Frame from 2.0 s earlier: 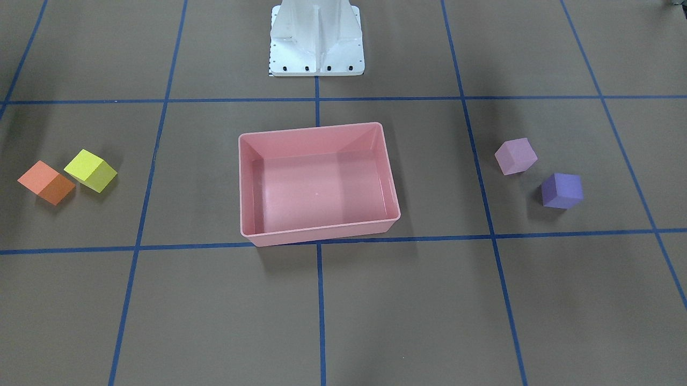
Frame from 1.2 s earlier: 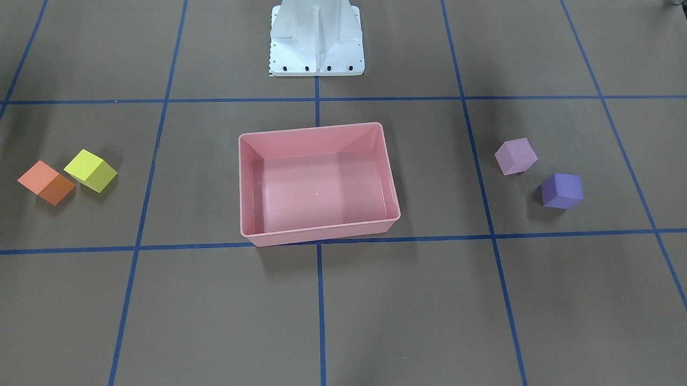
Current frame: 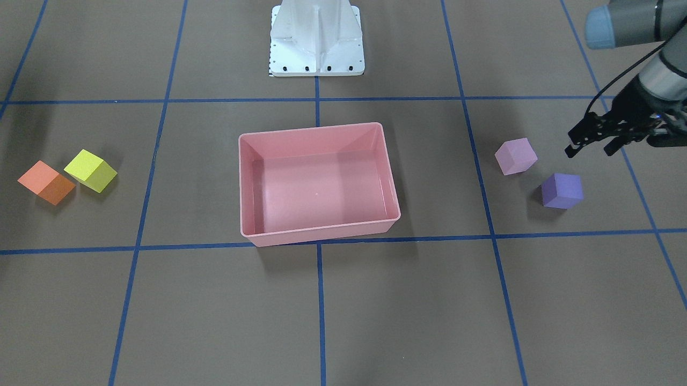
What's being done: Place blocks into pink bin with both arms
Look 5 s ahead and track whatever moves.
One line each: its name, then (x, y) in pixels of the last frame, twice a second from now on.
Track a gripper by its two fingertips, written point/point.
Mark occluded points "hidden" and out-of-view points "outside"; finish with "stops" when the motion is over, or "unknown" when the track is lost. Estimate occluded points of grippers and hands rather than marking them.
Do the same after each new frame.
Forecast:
light pink block: (516, 157) (516, 157) (516, 157) (516, 156) (513, 156) (514, 153) (517, 148) (520, 143) (503, 139) (488, 137) (475, 135)
robot's left gripper: (603, 154)/(567, 156) (550, 149)/(517, 154) (537, 146)/(504, 152) (537, 146)/(504, 153) (526, 150)/(503, 155) (517, 142)/(499, 145) (524, 137)/(507, 140) (529, 136)/(511, 139) (511, 131)/(492, 135) (497, 128)/(477, 133) (484, 127)/(464, 133)
robot's right gripper: outside outside outside outside outside outside outside (37, 158)/(6, 151) (81, 160)/(52, 149) (96, 164)/(66, 153) (103, 171)/(72, 160)

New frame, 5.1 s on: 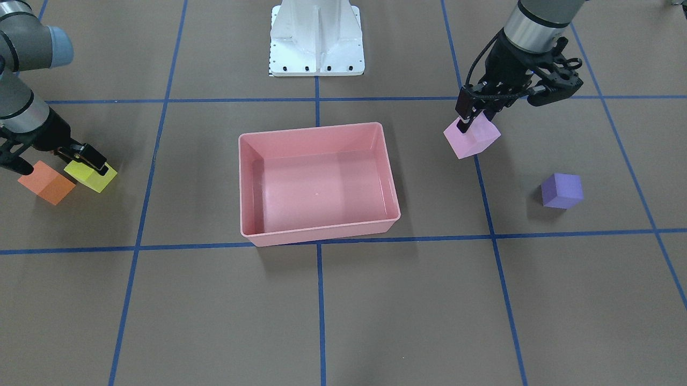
light pink block: (472, 135) (420, 140) (367, 145) (327, 164) (316, 169) (305, 173) stops
yellow block: (91, 170) (91, 170) (91, 170) (93, 171) (119, 167) (145, 163) (187, 164) (230, 164) (266, 166) (273, 170) (276, 172)
robot's left gripper: (480, 126)/(461, 132) (423, 129)/(404, 135) (359, 136)/(340, 144) (340, 136)/(310, 148) (342, 130)/(304, 142) (417, 131)/(374, 138) (517, 150)/(472, 152) (566, 177)/(523, 173) (586, 192)/(545, 187) (596, 189)/(556, 186) (595, 195)/(557, 193)
robot's right gripper: (104, 173)/(73, 162) (105, 177)/(74, 165) (104, 177)/(74, 166) (101, 176)/(82, 169) (116, 172)/(96, 164) (158, 167)/(133, 164) (195, 160)/(164, 167) (251, 159)/(221, 168) (285, 165)/(255, 174) (289, 169)/(261, 178) (291, 170)/(263, 179)

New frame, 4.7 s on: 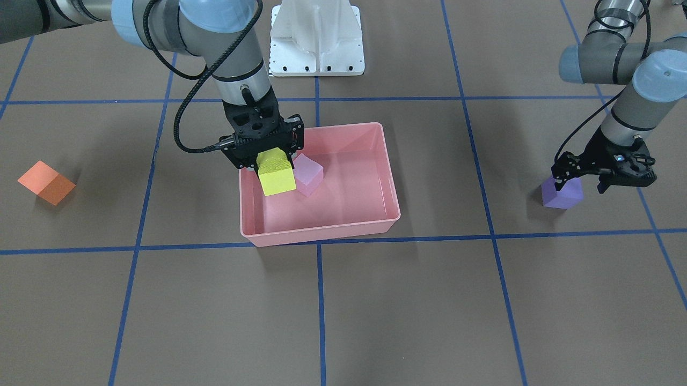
yellow block: (276, 172) (276, 173) (276, 175) (277, 178) (276, 198) (276, 213) (279, 203) stops
purple block: (561, 191) (561, 191) (561, 191) (561, 191) (561, 191) (560, 190) (549, 186) (525, 169) (502, 151) (450, 146) (397, 142)
robot's left gripper: (597, 191)/(558, 189) (594, 195)/(556, 194) (593, 195)/(555, 194) (592, 194)/(555, 195) (586, 192)/(550, 194) (577, 189)/(541, 190) (563, 186)/(540, 186) (570, 173)/(547, 173) (520, 148)/(494, 152) (408, 133)/(382, 139) (361, 135)/(335, 143)
robot's right gripper: (290, 170)/(262, 179) (290, 170)/(262, 179) (289, 175)/(262, 184) (290, 173)/(264, 182) (292, 172)/(266, 180) (301, 163)/(259, 176) (288, 166)/(242, 179) (188, 189)/(133, 202) (78, 201)/(23, 223) (50, 190)/(2, 214) (42, 191)/outside

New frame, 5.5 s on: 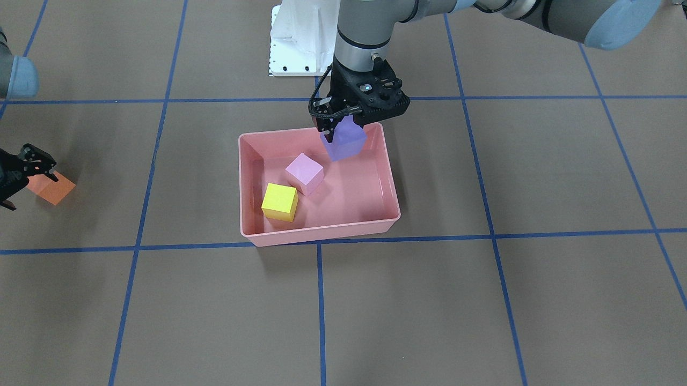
purple block: (343, 138) (342, 137) (342, 138) (343, 139) (345, 141) (351, 146) (357, 152) (362, 155) stops
orange block: (47, 182) (47, 182) (47, 182) (47, 182) (56, 180) (95, 168) (133, 157) (185, 148) (269, 146) (326, 152) (342, 175)
robot's left gripper: (356, 135)/(329, 142) (353, 133)/(327, 141) (353, 134)/(327, 141) (352, 133)/(327, 140) (356, 132)/(323, 141) (359, 127)/(319, 137) (420, 131)/(378, 135) (539, 143)/(493, 141) (611, 150)/(562, 144) (638, 153)/(589, 146) (640, 153)/(592, 147)
robot's right gripper: (53, 180)/(14, 206) (51, 173)/(13, 198) (57, 171)/(20, 195) (61, 171)/(25, 194) (60, 173)/(29, 192) (61, 171)/(36, 187) (97, 158)/(67, 174) (211, 132)/(182, 143) (305, 136)/(278, 142) (344, 145)/(317, 149) (353, 152)/(315, 161)

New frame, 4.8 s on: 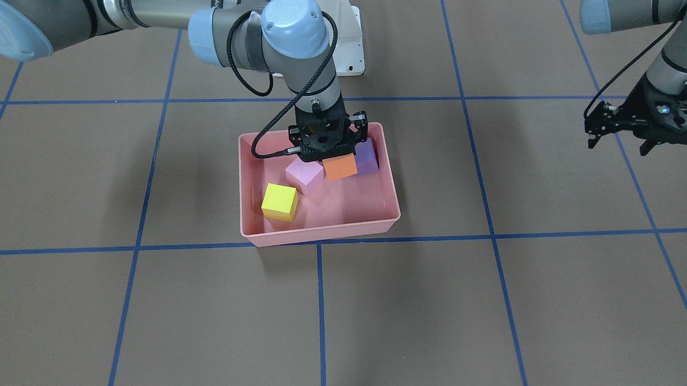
orange block: (339, 163) (347, 193) stops
robot's left gripper: (640, 153)/(591, 146) (640, 156)/(593, 152) (643, 159)/(596, 155) (679, 151)/(630, 145) outside outside stops
robot's right gripper: (352, 155)/(323, 161) (323, 148)/(282, 161) (204, 183)/(161, 194) (43, 184)/outside outside outside outside outside outside stops

